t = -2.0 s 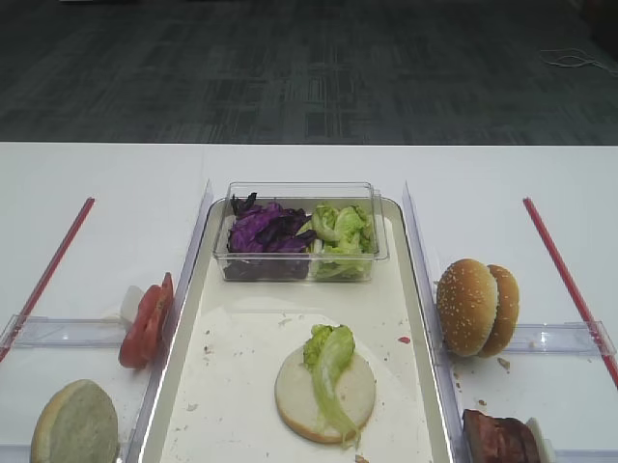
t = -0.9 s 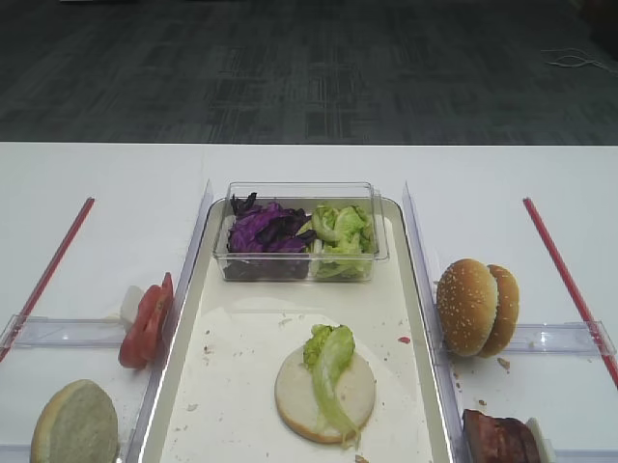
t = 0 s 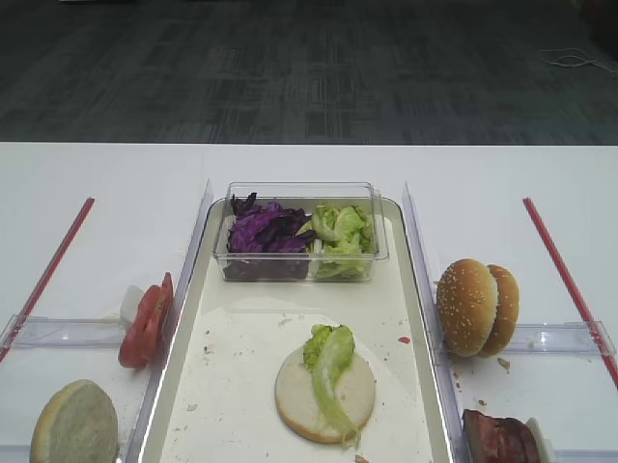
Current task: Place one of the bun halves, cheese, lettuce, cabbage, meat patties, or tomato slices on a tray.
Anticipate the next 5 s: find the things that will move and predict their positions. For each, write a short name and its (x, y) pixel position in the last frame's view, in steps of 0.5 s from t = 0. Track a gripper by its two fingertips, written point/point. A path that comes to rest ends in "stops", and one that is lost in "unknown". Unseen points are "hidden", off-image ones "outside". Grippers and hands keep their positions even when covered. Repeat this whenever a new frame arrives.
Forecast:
robot's left gripper: outside outside outside outside outside outside/(21, 226) outside/(28, 233) (55, 245)/(102, 247) (95, 263)/(143, 266) (131, 290)/(177, 292) (150, 311)/(193, 315)

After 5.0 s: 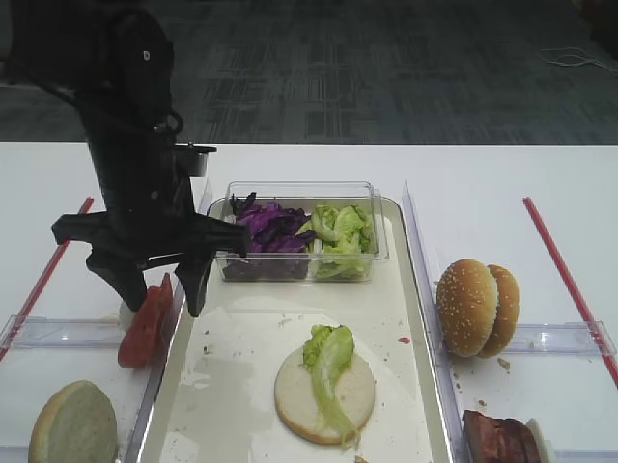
red tomato slice: (156, 317) (156, 317) (156, 317) (156, 317) (155, 317) (155, 317) (155, 317) (157, 292) (157, 252) (165, 244) (191, 311)
robot's left gripper: (151, 309)/(194, 313) (161, 319)/(202, 324) (159, 321)/(197, 325) (154, 323)/(172, 326) (158, 325)/(159, 325) (158, 325)/(159, 325) (158, 325)/(159, 325) (171, 298)/(172, 298) (159, 262)/(159, 262) (163, 245)/(163, 245) (184, 306)/(184, 306)

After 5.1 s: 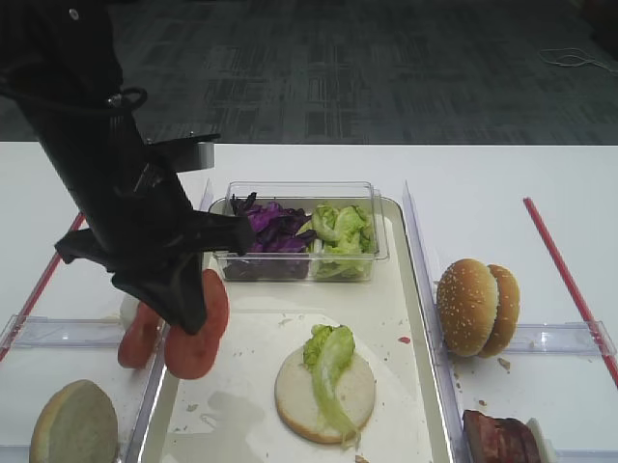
red tomato slice: (196, 324) (273, 345) (333, 363) (336, 371) (333, 367) (332, 365) (330, 366) (329, 367) (325, 372) (325, 376) (319, 378)
robot's left gripper: (192, 323)/(192, 323) (282, 366)/(282, 366) (338, 371)/(338, 371) (339, 377)/(339, 377) (337, 373)/(337, 373) (335, 370)/(335, 370) (334, 369)/(334, 369) (334, 369)/(334, 369) (324, 379)/(332, 374) (317, 370)/(338, 358) (293, 363)/(317, 353)

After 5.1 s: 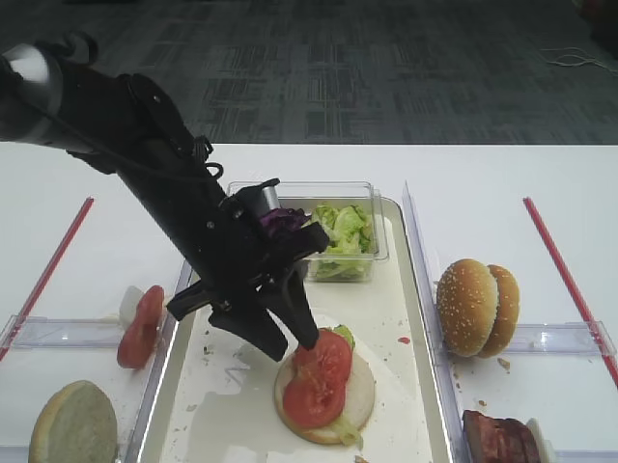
robot's left gripper: (292, 357)/(316, 348) (262, 296)/(287, 291) (219, 265)/(246, 262) (121, 202)/(148, 200) outside outside outside outside outside outside outside

